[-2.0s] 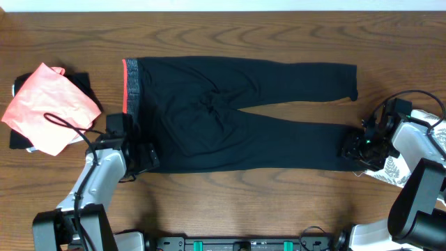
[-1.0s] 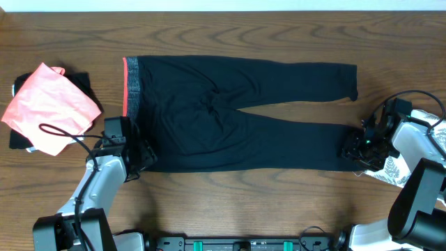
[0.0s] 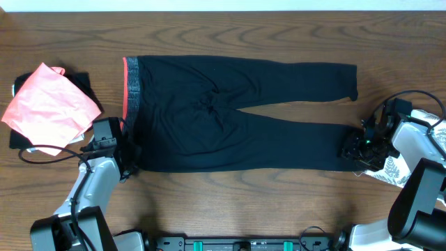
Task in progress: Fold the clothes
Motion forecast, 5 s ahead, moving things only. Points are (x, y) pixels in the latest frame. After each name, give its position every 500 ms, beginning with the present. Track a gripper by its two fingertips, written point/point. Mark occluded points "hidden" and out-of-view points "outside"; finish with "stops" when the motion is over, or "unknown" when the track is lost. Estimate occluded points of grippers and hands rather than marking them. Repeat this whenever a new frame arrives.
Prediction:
black leggings with red waistband: (226, 114) (225, 116) (223, 118) (223, 119) (223, 119) (223, 119) (223, 119) (224, 114) (224, 109) (228, 101) (225, 93)
robot's left gripper: (129, 155)/(134, 146) (132, 159)/(133, 159) (119, 153)/(120, 152) (120, 155)/(120, 154) (120, 155)/(120, 154) (120, 155)/(120, 154) (119, 155)/(120, 154) (119, 157)/(120, 157) (115, 153)/(115, 152) (103, 118)/(104, 117) (102, 80)/(103, 80)
robot's right gripper: (340, 155)/(357, 163) (340, 155)/(357, 164) (341, 153)/(357, 162) (347, 147)/(365, 156) (354, 150)/(372, 162) (358, 155)/(366, 160) (356, 160)/(356, 161) (357, 165)/(357, 165) (371, 150)/(371, 150) (381, 121)/(381, 121) (369, 76)/(369, 76)

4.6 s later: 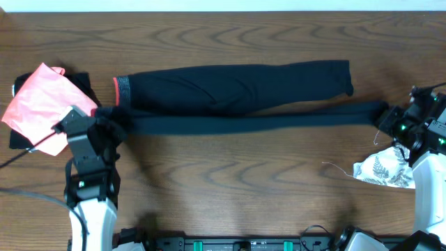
black leggings with red waistband: (230, 98) (224, 92) (221, 88) (223, 88) (225, 88) (226, 88) (226, 88) (226, 88) (227, 97) (228, 106) (230, 114)
robot's left gripper: (103, 111)/(104, 111) (102, 76)/(103, 76) (105, 75)/(105, 75) (115, 88)/(115, 88) (114, 91)/(114, 90) (102, 99)/(127, 81) (116, 76)/(144, 67) (147, 86)/(160, 83) (149, 96)/(164, 92) (146, 112)/(170, 107) (144, 114)/(169, 107)
robot's right gripper: (384, 112)/(384, 112) (360, 71)/(360, 71) (351, 55)/(351, 55) (343, 73)/(343, 73) (346, 79)/(347, 80) (335, 77)/(360, 86) (351, 55)/(352, 56) (328, 73)/(331, 73) (325, 98)/(329, 98) (336, 121)/(341, 123) (340, 125)/(344, 128)

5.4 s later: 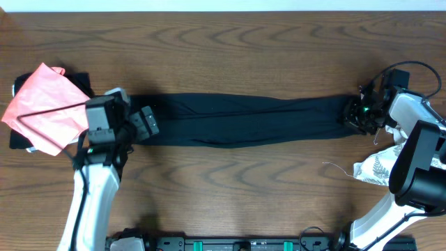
black leggings with red waistband: (233, 120) (233, 120) (233, 120) (233, 120) (233, 120) (231, 122) (227, 125) (224, 128) (224, 127) (229, 127) (234, 128)
robot's left gripper: (125, 114)/(156, 105) (123, 139)/(150, 122) (132, 109)/(144, 102) (127, 95)/(135, 90) (125, 91)/(137, 82) (132, 99)/(137, 96) (128, 118)/(128, 118) (128, 153)/(128, 153) (127, 155)/(127, 154) (123, 146)/(124, 146) (122, 140)/(123, 139)
robot's right gripper: (340, 125)/(344, 127) (340, 124)/(344, 127) (340, 125)/(344, 127) (340, 125)/(344, 127) (340, 125)/(344, 127) (340, 125)/(344, 127) (340, 125)/(344, 127) (340, 125)/(344, 127) (340, 125)/(344, 127) (339, 127)/(344, 129) (353, 136)/(360, 139)

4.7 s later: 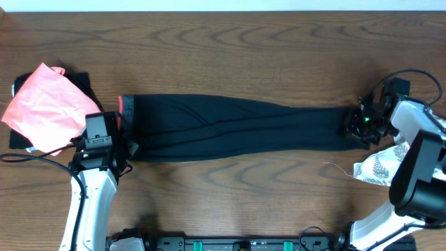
robot's left gripper: (123, 143)/(123, 142) (122, 140)/(123, 139) (121, 135)/(122, 134) (121, 134)/(121, 133) (121, 134)/(121, 133) (121, 134)/(121, 133) (119, 131)/(120, 131) (117, 128)/(117, 127) (104, 132)/(105, 132) stops
robot's right gripper: (342, 133)/(348, 137) (357, 134)/(364, 136) (365, 122)/(373, 124) (362, 127)/(370, 130) (360, 130)/(367, 132) (363, 132)/(363, 132) (367, 129)/(367, 129) (376, 135)/(376, 135) (379, 148)/(379, 148) (382, 153)/(382, 153) (396, 155)/(396, 155)

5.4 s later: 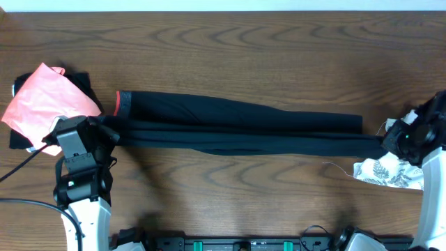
robot's left gripper: (99, 121)/(100, 121) (102, 119)/(103, 119) (107, 113)/(108, 111) (121, 102)/(122, 100) (111, 100)/(116, 94) (107, 101)/(122, 85) (116, 97)/(117, 96) (147, 111)/(148, 111) (148, 118)/(149, 118) (142, 125)/(159, 118) (143, 126)/(162, 119)
robot's right gripper: (394, 143)/(394, 143) (381, 137)/(381, 137) (374, 127)/(374, 127) (358, 110)/(358, 110) (362, 114)/(362, 114) (363, 115)/(363, 115) (363, 116)/(363, 117) (361, 112)/(368, 115) (333, 116)/(339, 117) (330, 133)/(337, 134) (346, 133)/(354, 135)

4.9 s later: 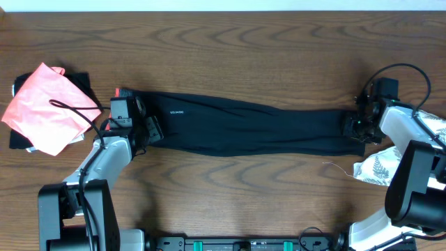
black leggings with red waistband: (233, 125) (233, 125) (233, 125) (233, 125) (241, 124) (249, 123) (259, 123) (263, 123) (244, 122) (239, 122) (239, 122)
robot's left gripper: (143, 126)/(161, 120) (142, 123)/(161, 116) (142, 123)/(161, 116) (142, 123)/(161, 116) (142, 123)/(161, 116) (147, 122)/(171, 114) (143, 105)/(172, 98) (143, 109)/(172, 102) (144, 112)/(172, 104) stops
robot's right gripper: (347, 133)/(354, 135) (349, 128)/(365, 134) (352, 132)/(371, 140) (350, 131)/(361, 137) (342, 133)/(344, 134) (354, 129)/(354, 129) (387, 116)/(387, 116) (365, 110)/(365, 110) (302, 108)/(302, 108) (272, 123)/(277, 122) (261, 122)/(272, 120)

